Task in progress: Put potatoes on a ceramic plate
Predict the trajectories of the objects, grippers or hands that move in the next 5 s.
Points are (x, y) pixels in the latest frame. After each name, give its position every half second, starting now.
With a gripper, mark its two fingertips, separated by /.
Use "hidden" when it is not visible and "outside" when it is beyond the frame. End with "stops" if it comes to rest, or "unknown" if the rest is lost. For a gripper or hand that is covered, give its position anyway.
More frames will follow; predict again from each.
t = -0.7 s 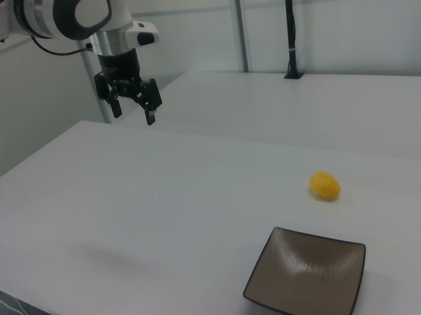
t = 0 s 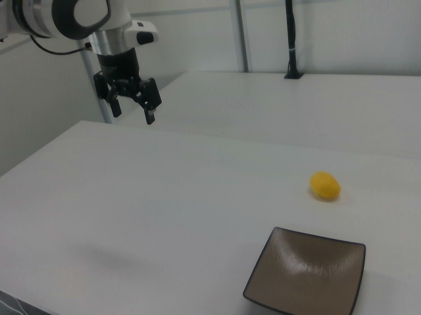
yellow potato: (325, 186) (325, 186) (325, 186) (325, 186) (325, 186) (325, 186) (325, 186) (325, 186) (325, 186) (325, 185) (321, 176)
gripper: (150, 123)/(120, 116) (150, 123)/(119, 117) (151, 123)/(119, 117) (167, 123)/(131, 122) (208, 135)/(172, 136) (259, 125)/(225, 126) (301, 131)/(268, 136) (331, 142)/(300, 149) (337, 163)/(308, 171) (337, 179)/(308, 187) (336, 182)/(313, 191)

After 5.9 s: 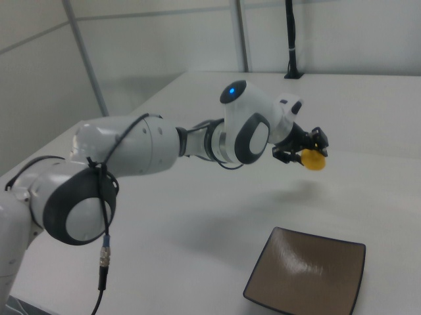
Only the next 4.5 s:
yellow potato: (313, 158) (283, 142) (273, 159) (287, 214) (301, 268) (303, 273) (305, 276) stops
gripper: (326, 154)/(306, 163) (304, 132)/(281, 139) (274, 155)/(249, 156) (296, 223)/(269, 217) (321, 272)/(291, 266) (325, 278)/(291, 272) (305, 234)/(265, 228) (214, 161)/(178, 152) (160, 134)/(130, 125) (137, 136)/(109, 130)

